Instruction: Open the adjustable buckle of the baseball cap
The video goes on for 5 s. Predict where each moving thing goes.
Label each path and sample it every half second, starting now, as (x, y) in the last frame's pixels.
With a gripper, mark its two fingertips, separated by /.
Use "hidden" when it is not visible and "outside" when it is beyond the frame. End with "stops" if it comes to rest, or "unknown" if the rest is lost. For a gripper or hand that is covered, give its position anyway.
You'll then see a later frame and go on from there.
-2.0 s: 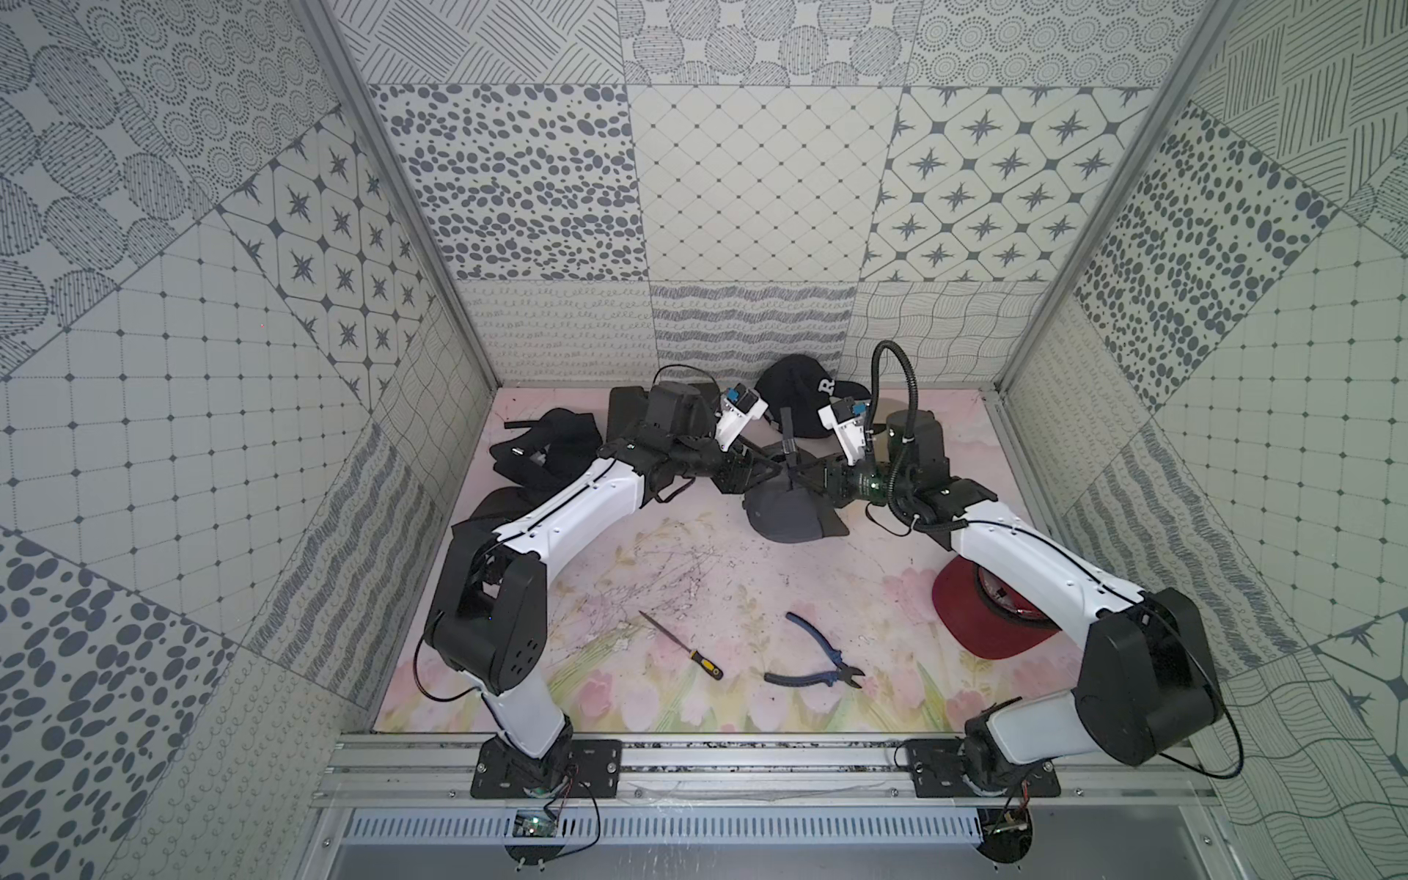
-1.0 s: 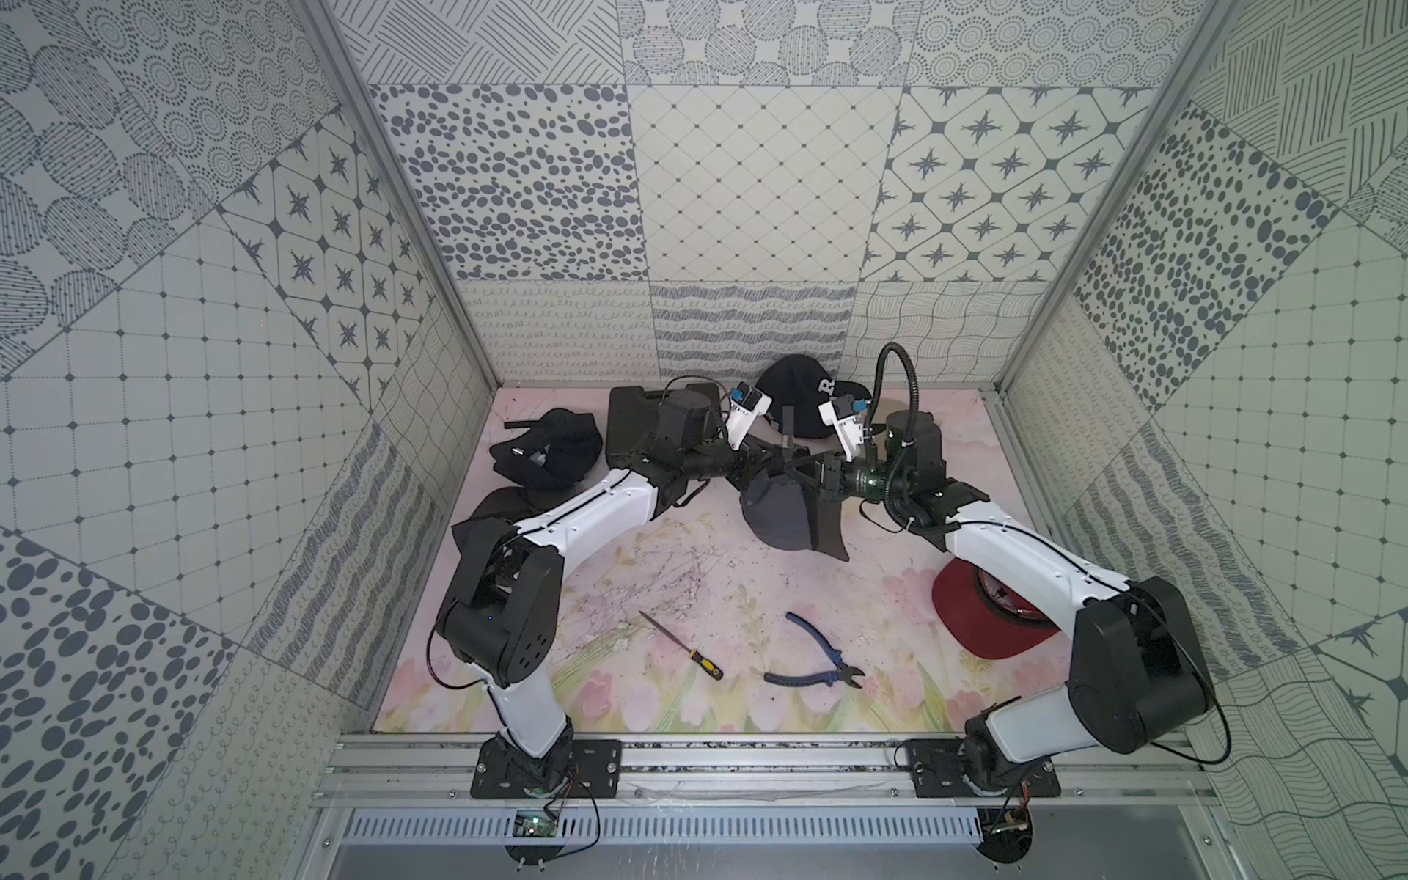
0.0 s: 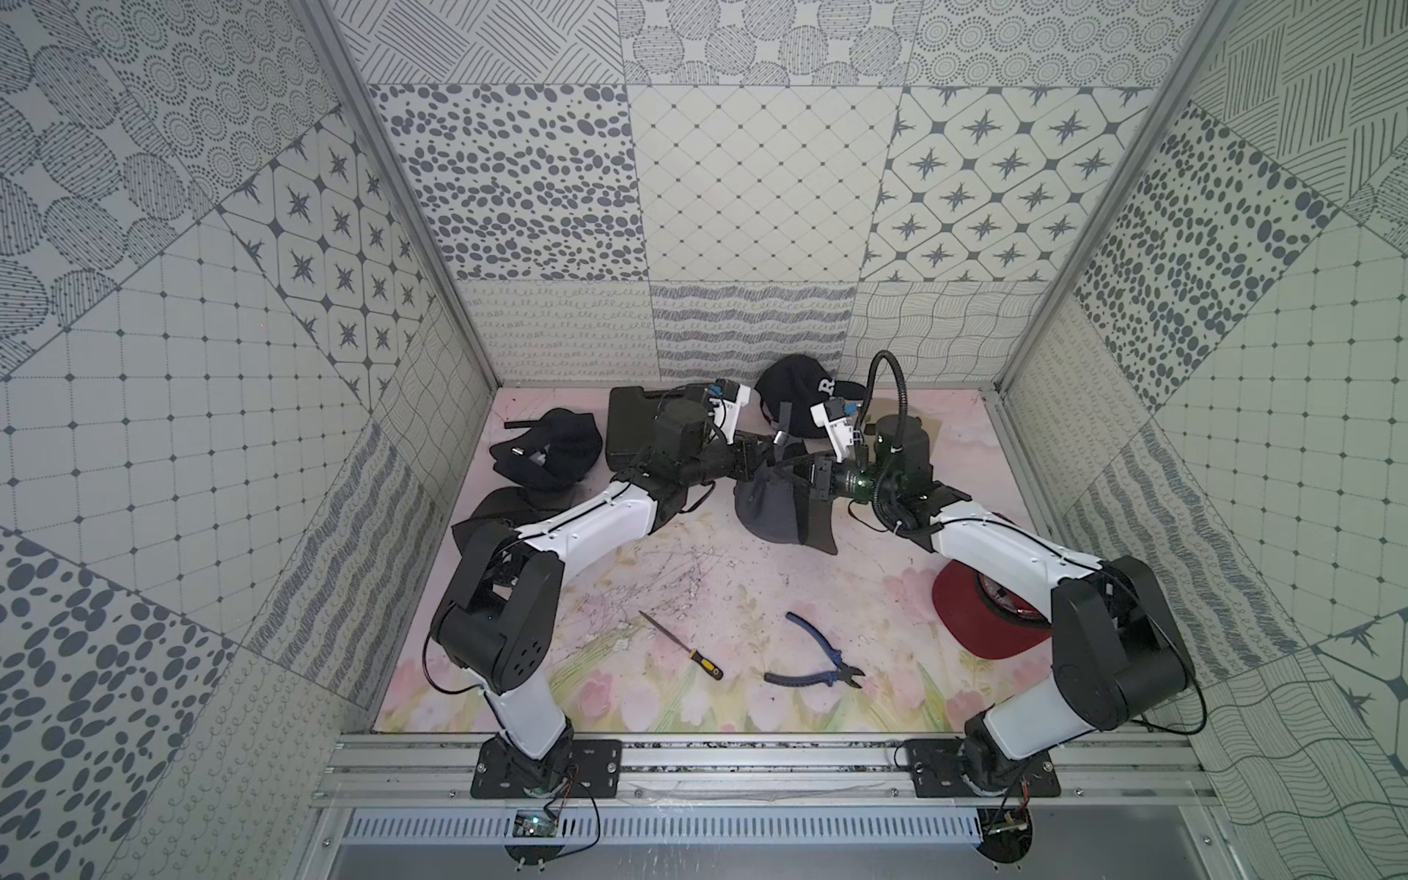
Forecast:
robot's left gripper: (774, 441)/(774, 441) (772, 438)/(773, 438) (778, 439)/(779, 439) (787, 447)/(787, 447) (788, 444)/(800, 454) (791, 448)/(792, 449) (790, 448)/(791, 448) (793, 444)/(794, 444) (799, 443)/(799, 444) stops
robot's right gripper: (774, 469)/(775, 468) (802, 461)/(815, 461) (803, 459)/(812, 460) (793, 452)/(797, 454) (785, 446)/(789, 446) (792, 450)/(798, 451) (811, 473)/(818, 472) (805, 467)/(811, 468) stops

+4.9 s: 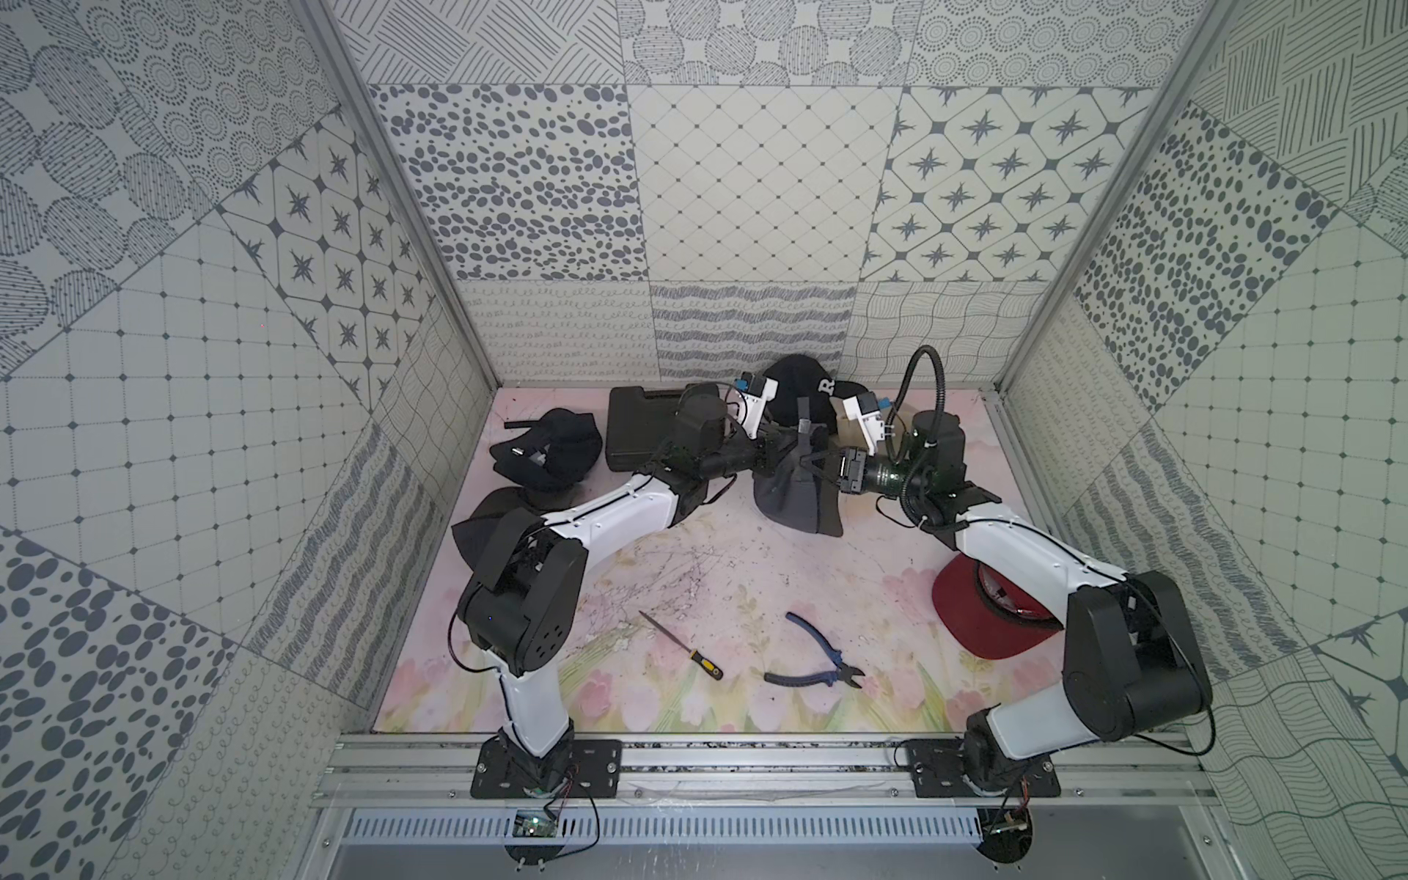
grey baseball cap: (799, 484) (800, 484) (803, 484) (807, 485) (807, 490) (805, 497) (805, 495) (799, 482) (776, 482) (734, 507) (714, 519)
robot's left gripper: (801, 434)/(801, 435) (804, 436)/(804, 436) (805, 433)/(806, 434) (810, 435)/(811, 435) (812, 440)/(818, 442) (816, 442)/(817, 443) (818, 438)/(819, 438) (817, 424)/(818, 424) (801, 429)/(802, 429) (703, 458)/(704, 458) (615, 484)/(653, 485)
robot's right gripper: (800, 462)/(801, 462) (801, 469)/(801, 469) (825, 463)/(834, 463) (821, 456)/(828, 457) (814, 447)/(815, 447) (810, 445)/(810, 445) (808, 458)/(809, 458) (812, 482)/(817, 483) (862, 462)/(884, 468) (866, 463)/(891, 474) (874, 459)/(906, 474)

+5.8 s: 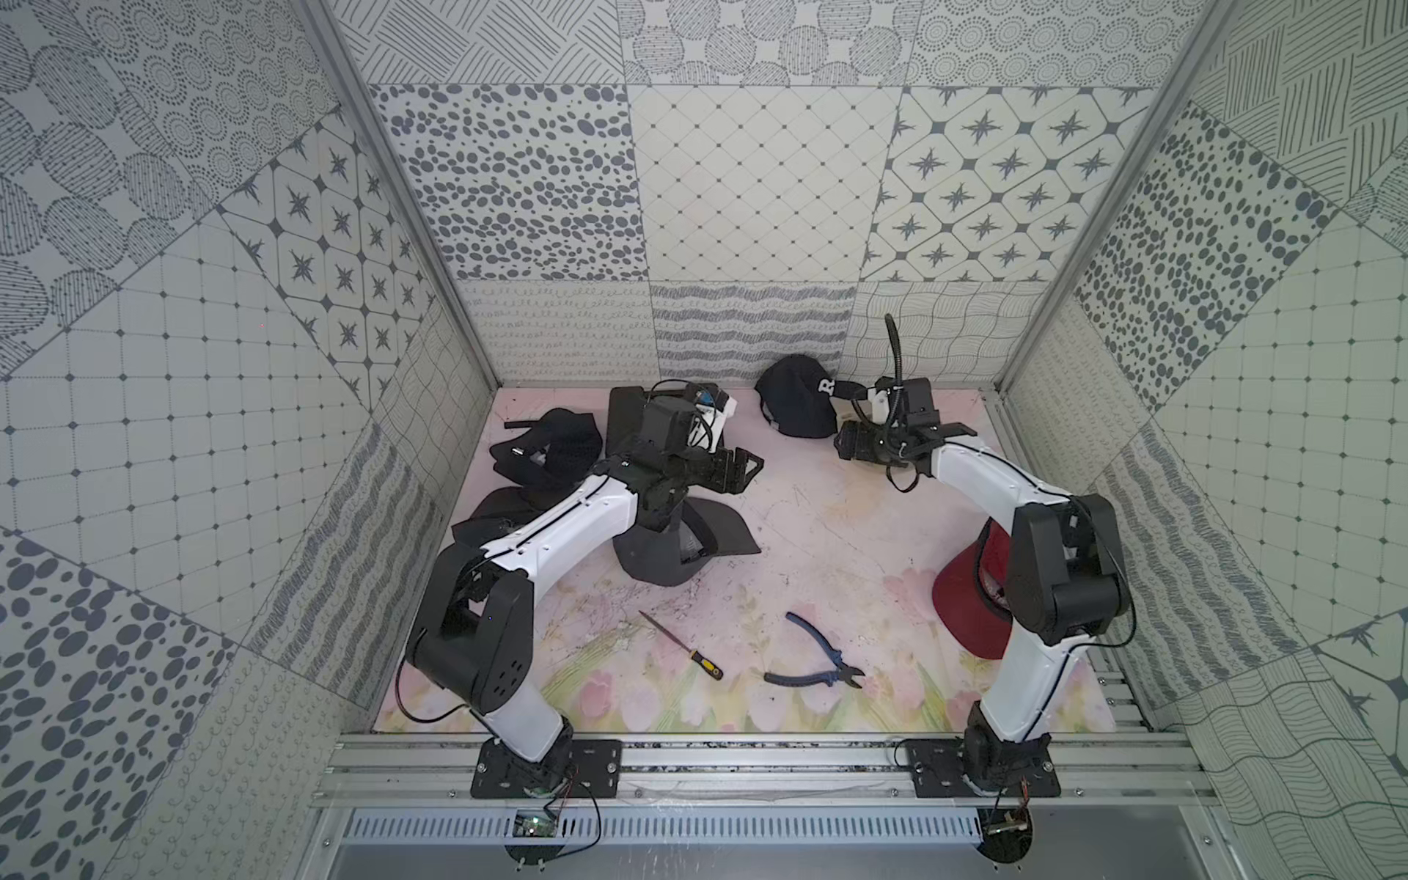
beige baseball cap: (887, 436) (887, 436) (878, 477) (852, 476) (831, 475) (830, 474) (828, 473) (825, 478) (822, 484) stops
robot's left gripper: (728, 454)/(760, 464) (734, 450)/(766, 460) (732, 433)/(765, 442) (760, 455)/(789, 468) (789, 445)/(815, 468) (811, 439)/(823, 451) (812, 434)/(813, 435) (807, 434)/(808, 434) (804, 439)/(805, 440) (786, 435)/(806, 440) (782, 442)/(805, 460)
robot's right gripper: (836, 441)/(874, 447) (845, 447)/(853, 447) (857, 455)/(859, 455) (840, 437)/(842, 438) (839, 426)/(840, 427) (835, 428)/(836, 429) (831, 431)/(854, 448) (869, 473)/(886, 476) (851, 482)/(859, 483) (848, 475)/(849, 476) (841, 465)/(841, 465)

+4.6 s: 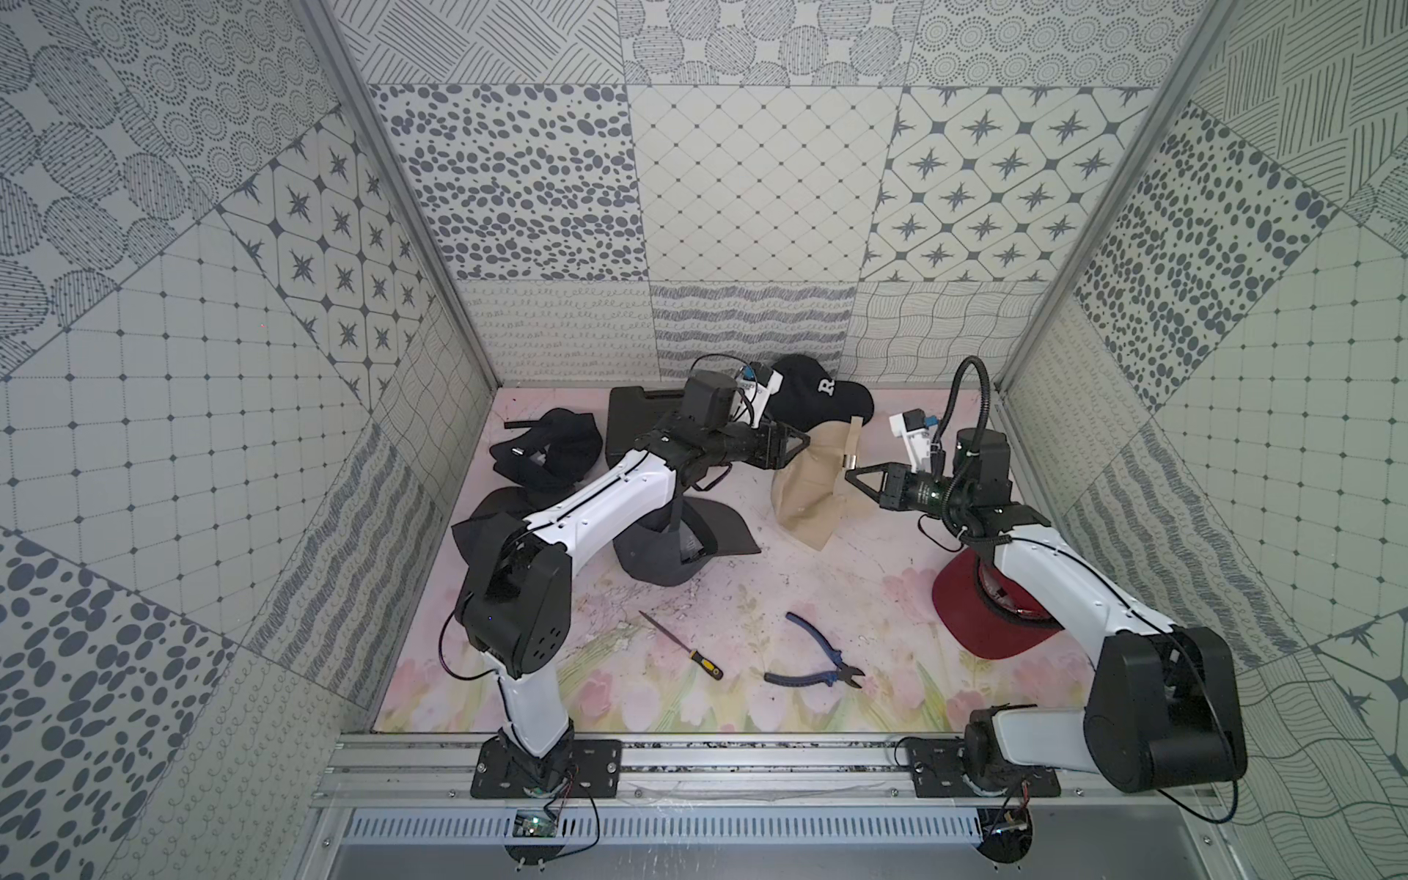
beige baseball cap: (816, 486) (821, 491) (806, 501) (794, 506) (792, 508) (792, 508) (796, 509) (796, 518) (797, 522) (802, 516) (814, 505)
robot's left gripper: (783, 434)/(808, 442) (784, 446)/(805, 468) (787, 454)/(799, 481) (796, 455)/(802, 473) (803, 461)/(806, 473) (805, 460)/(809, 471) (806, 461)/(806, 461) (812, 474)/(812, 475) (817, 482)/(817, 482) (822, 466)/(822, 466) (819, 458)/(819, 458)
robot's right gripper: (847, 475)/(848, 475) (839, 467)/(839, 467) (825, 476)/(825, 475) (818, 480)/(818, 480) (814, 483)/(815, 482) (814, 483)/(814, 483) (821, 475)/(831, 468) (833, 453)/(843, 448) (824, 449)/(827, 448) (824, 454)/(825, 454) (824, 469)/(824, 468)

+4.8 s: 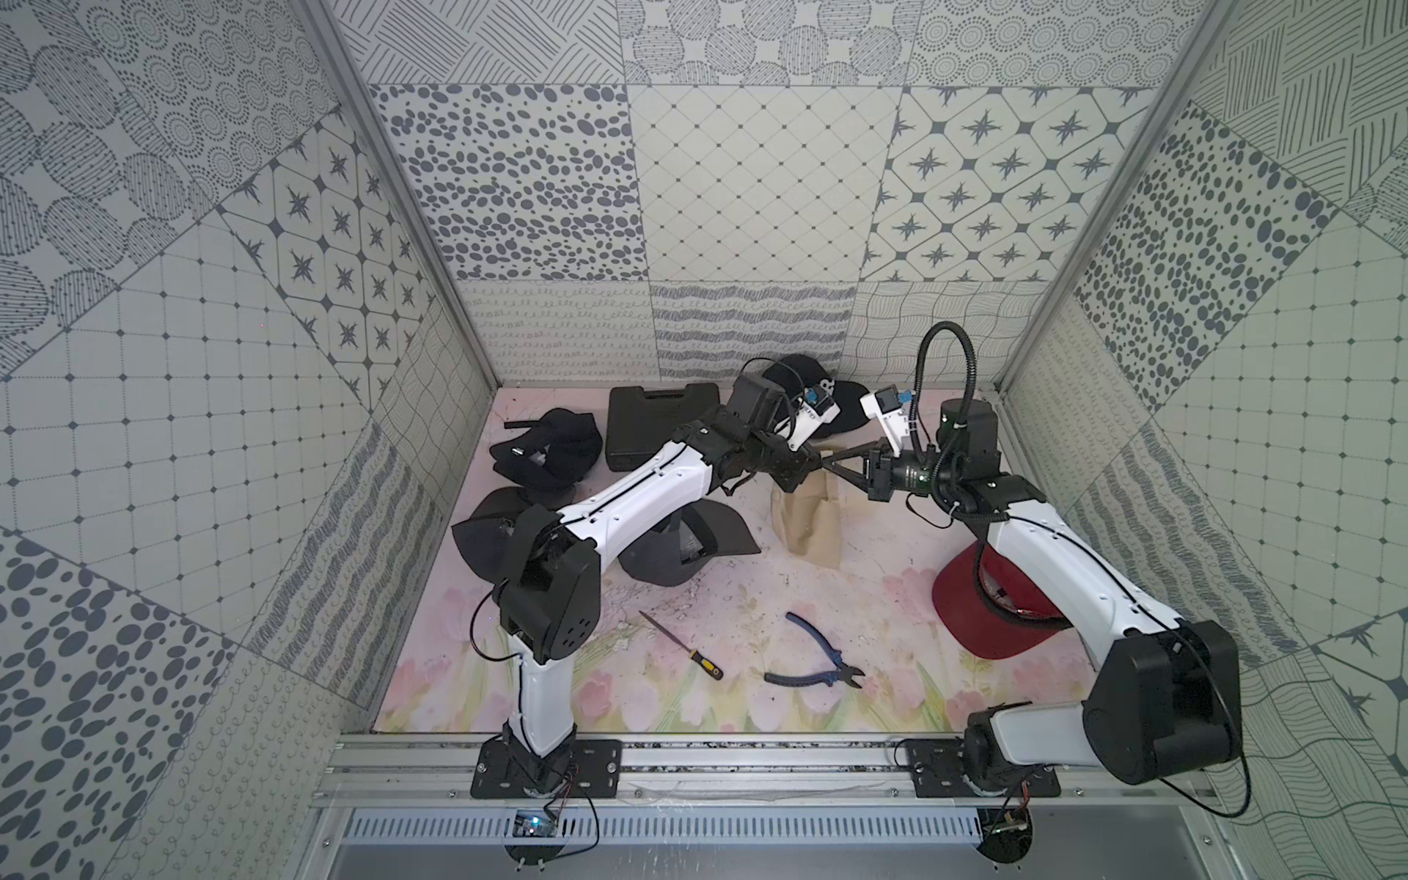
beige baseball cap: (807, 510) (823, 497) (823, 497) (823, 495) (818, 499) (821, 488) stops
robot's left gripper: (821, 461)/(822, 462) (818, 456)/(818, 457) (815, 455)/(815, 455) (820, 455)/(821, 456) (817, 457)/(823, 462) (790, 450)/(810, 471) (788, 449)/(803, 478) (791, 433)/(806, 462) (802, 425)/(815, 453) (810, 428)/(817, 446) (815, 437)/(821, 456)
robot's right gripper: (823, 463)/(823, 462) (826, 468)/(844, 454) (846, 463)/(865, 459) (836, 475)/(844, 474) (833, 468)/(835, 468) (831, 455)/(832, 455) stops

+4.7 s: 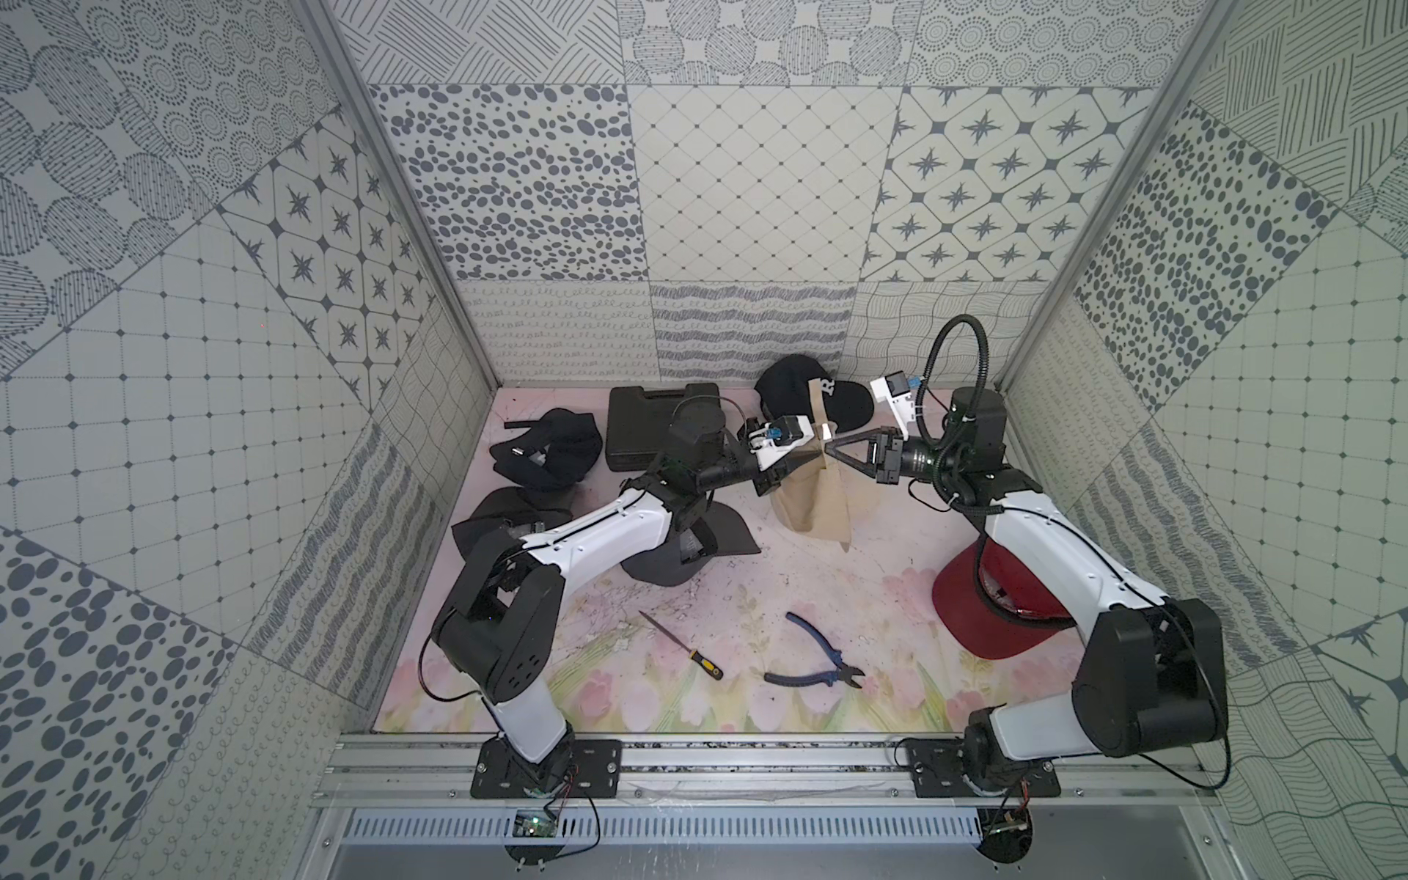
beige baseball cap: (812, 488) (812, 491) (814, 493) (801, 482) (801, 471) (792, 470) (771, 483) (750, 497) stops
robot's left gripper: (811, 434)/(819, 453) (820, 441)/(824, 454) (826, 447)/(826, 448) (827, 428)/(828, 429) (817, 404)/(817, 404) (801, 410)/(802, 411) (756, 433)/(757, 433) (726, 433)/(750, 448) (726, 443)/(748, 458) (721, 454)/(744, 469) (712, 447)/(738, 462)
robot's right gripper: (825, 448)/(825, 448) (825, 448)/(825, 448) (824, 449)/(824, 448) (823, 467)/(823, 466) (825, 492)/(837, 485) (853, 468)/(878, 474) (846, 446)/(870, 457) (827, 421)/(854, 430) (798, 404)/(826, 405) (804, 398)/(806, 398) (822, 409)/(823, 409)

